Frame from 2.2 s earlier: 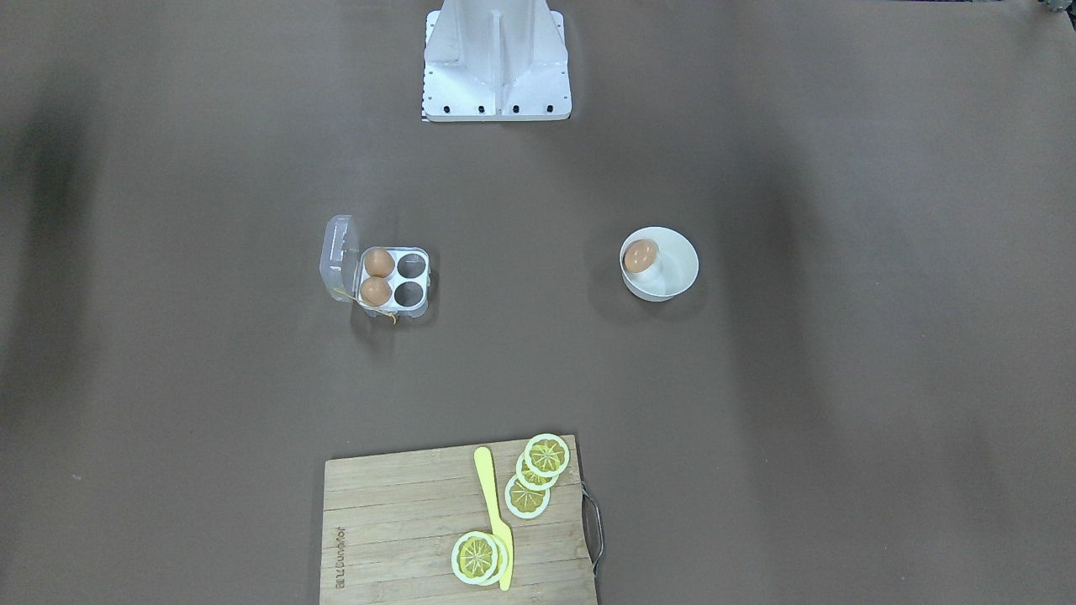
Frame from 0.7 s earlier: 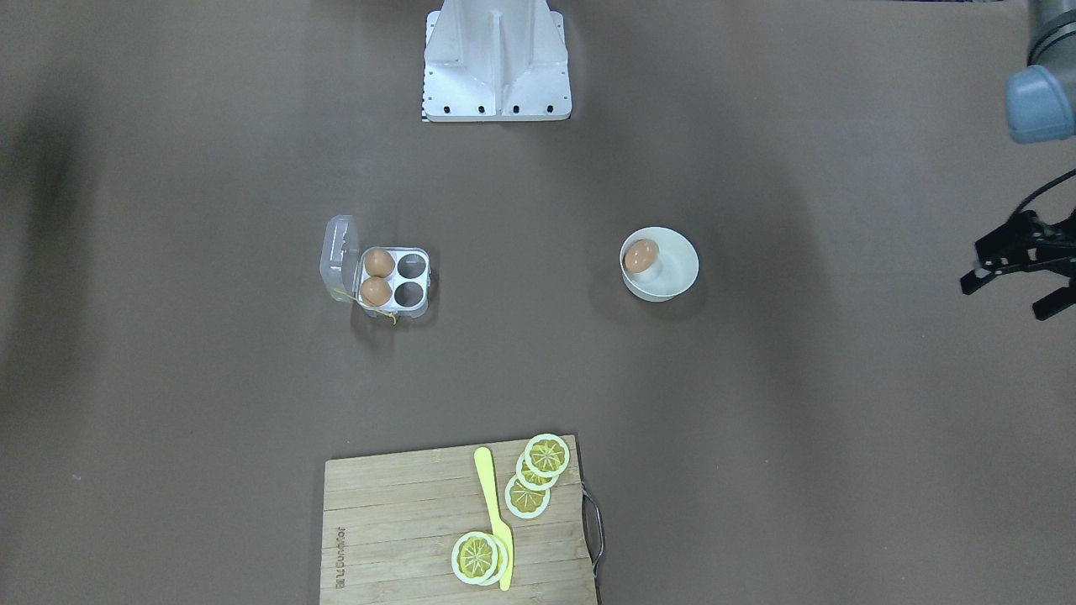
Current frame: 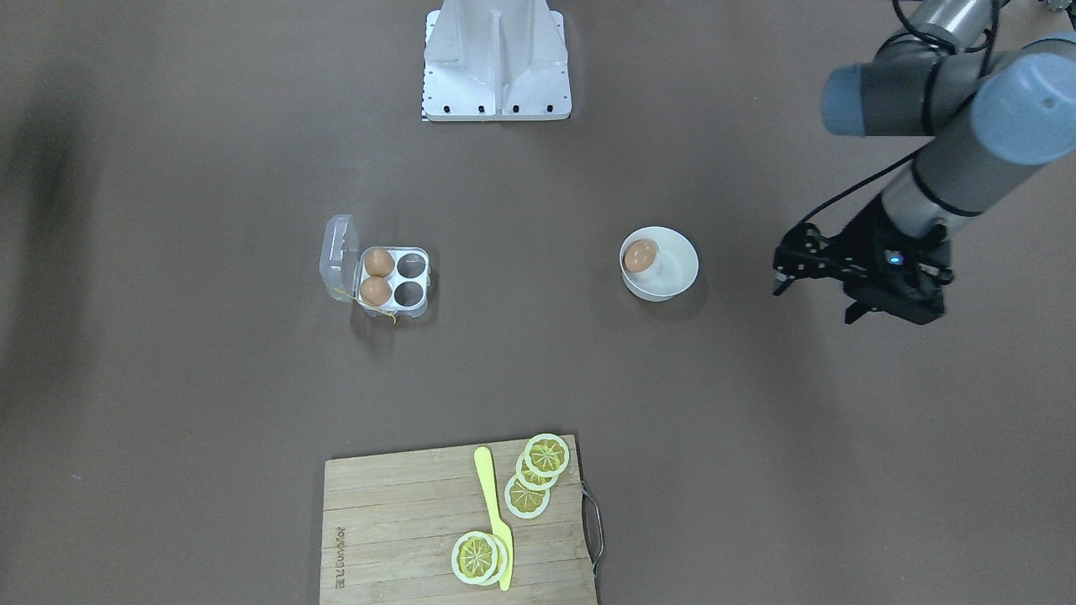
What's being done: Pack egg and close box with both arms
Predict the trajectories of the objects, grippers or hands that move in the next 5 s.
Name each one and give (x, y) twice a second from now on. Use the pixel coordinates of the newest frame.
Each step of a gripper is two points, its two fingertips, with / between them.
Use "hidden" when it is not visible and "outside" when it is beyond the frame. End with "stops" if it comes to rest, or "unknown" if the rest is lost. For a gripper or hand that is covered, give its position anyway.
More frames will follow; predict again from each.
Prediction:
brown egg: (641, 255) (641, 255) (641, 255) (641, 255) (641, 255) (641, 255) hidden hidden hidden (630, 262) (593, 274)
robot's left gripper: (791, 307)/(727, 280) (712, 280)/(657, 251) (686, 270)/(639, 244) (675, 269)/(634, 246) (670, 267)/(630, 245) (667, 267)/(632, 247) (664, 265)/(629, 245) (661, 265)/(632, 248) (656, 262)/(632, 247) (654, 267)/(629, 251) (604, 281)/(576, 265)

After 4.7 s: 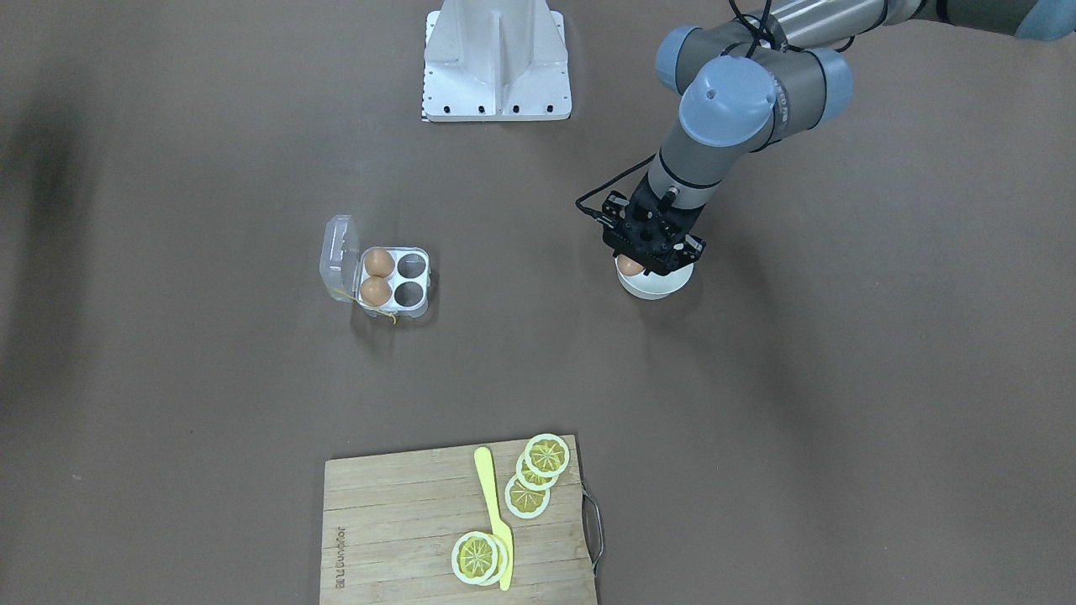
brown egg: (630, 262) (575, 279) (488, 281) (454, 276) (433, 271) (414, 265) (416, 265) (418, 264) (409, 261) stops
robot's left gripper: (646, 271)/(619, 255) (580, 293)/(551, 277) (498, 297)/(469, 281) (444, 280)/(415, 264) (427, 267)/(400, 252) (424, 276)/(396, 261) (431, 282)/(403, 269) (428, 274)/(401, 261) (427, 271)/(397, 257) (441, 272)/(388, 246) (471, 268)/(417, 238)

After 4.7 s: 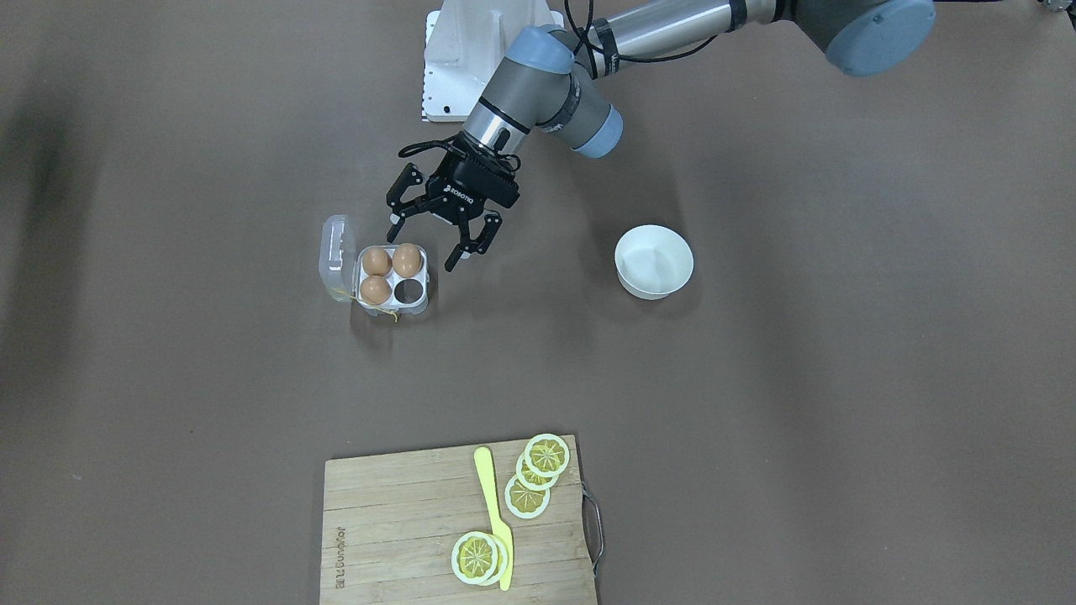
robot's left gripper: (443, 270)/(389, 243) (498, 270)/(443, 241) (637, 302)/(577, 269) (832, 341)/(762, 306) outside/(1018, 348) outside outside outside outside outside outside
robot's right gripper: outside outside outside outside outside outside outside (51, 216)/(21, 234) (169, 208)/(157, 220) (248, 225)/(236, 238) (278, 245)/(264, 262)

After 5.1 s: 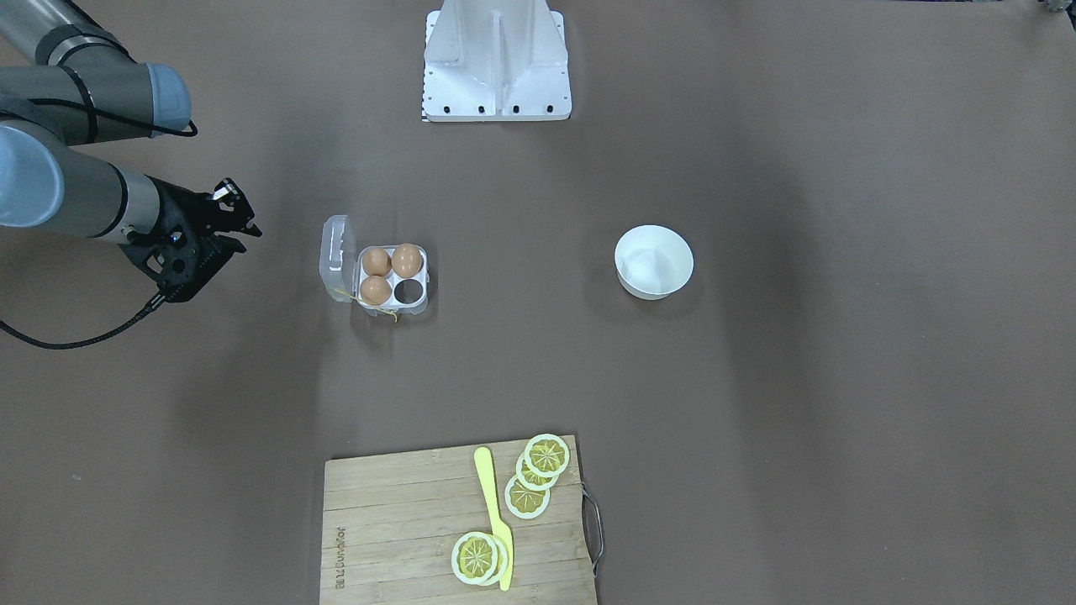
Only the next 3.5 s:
robot's right gripper: (281, 249)/(267, 266) (300, 267)/(288, 283) (340, 243)/(328, 259) (368, 240)/(357, 256) (366, 243)/(347, 267) (221, 281)/(162, 329) outside outside

